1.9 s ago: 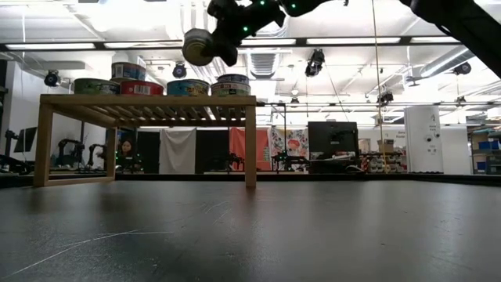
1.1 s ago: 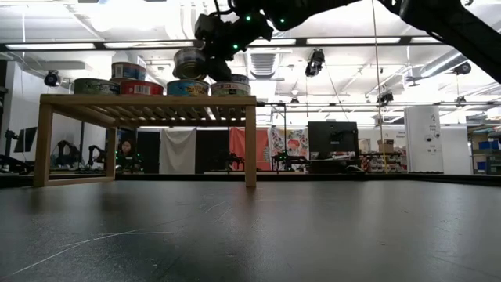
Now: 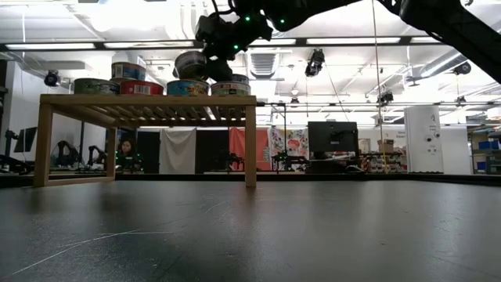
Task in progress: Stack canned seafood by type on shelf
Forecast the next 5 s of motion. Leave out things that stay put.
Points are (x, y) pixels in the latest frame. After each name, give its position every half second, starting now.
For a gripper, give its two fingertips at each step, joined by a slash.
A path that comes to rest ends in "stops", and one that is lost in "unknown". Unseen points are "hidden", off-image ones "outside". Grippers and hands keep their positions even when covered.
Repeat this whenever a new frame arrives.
left gripper: outside outside outside (179, 23)/(181, 21) (185, 38)/(187, 36) (188, 57)/(191, 56) (187, 59)/(190, 57) (186, 54)/(189, 52) (182, 56)/(185, 55) (193, 54)/(195, 52) (189, 62)/(191, 60)

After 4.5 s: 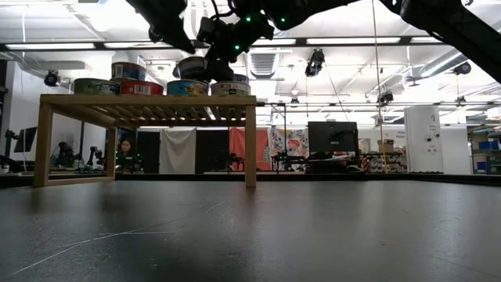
left gripper: (193, 54)/(195, 52) (189, 62)/(191, 60) (191, 54)/(193, 52) (193, 56)/(195, 55) (192, 60)/(194, 58) (185, 47)/(187, 45) (172, 21)/(175, 20) outside outside outside outside
right gripper: (197, 74)/(196, 67) (197, 74)/(196, 67) (192, 74)/(196, 66) (189, 74)/(195, 66) (192, 76)/(196, 66) (199, 62)/(201, 50) (216, 31)/(216, 19) outside outside outside outside

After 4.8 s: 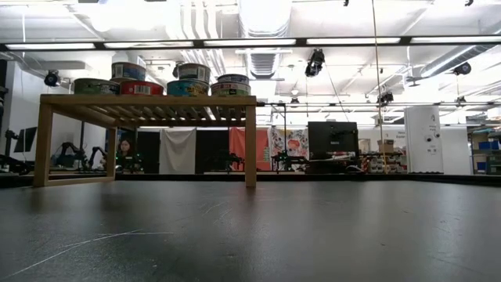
left gripper: outside outside outside outside outside (99, 7)/(99, 5) (106, 20)/(106, 18) (114, 34)/(112, 30) (118, 41)/(116, 37) stops
right gripper: outside outside outside (352, 20)/(371, 0) (371, 16)/(395, 0) (388, 16)/(416, 3) (387, 27)/(411, 10) (385, 39)/(405, 17) (383, 49)/(401, 26) (384, 49)/(403, 26) (391, 45)/(422, 17)

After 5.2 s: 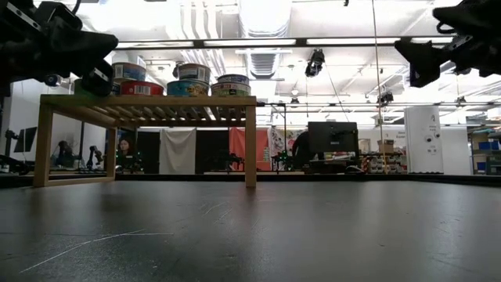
right gripper: (395, 44)/(433, 13) (384, 74)/(398, 58) stops

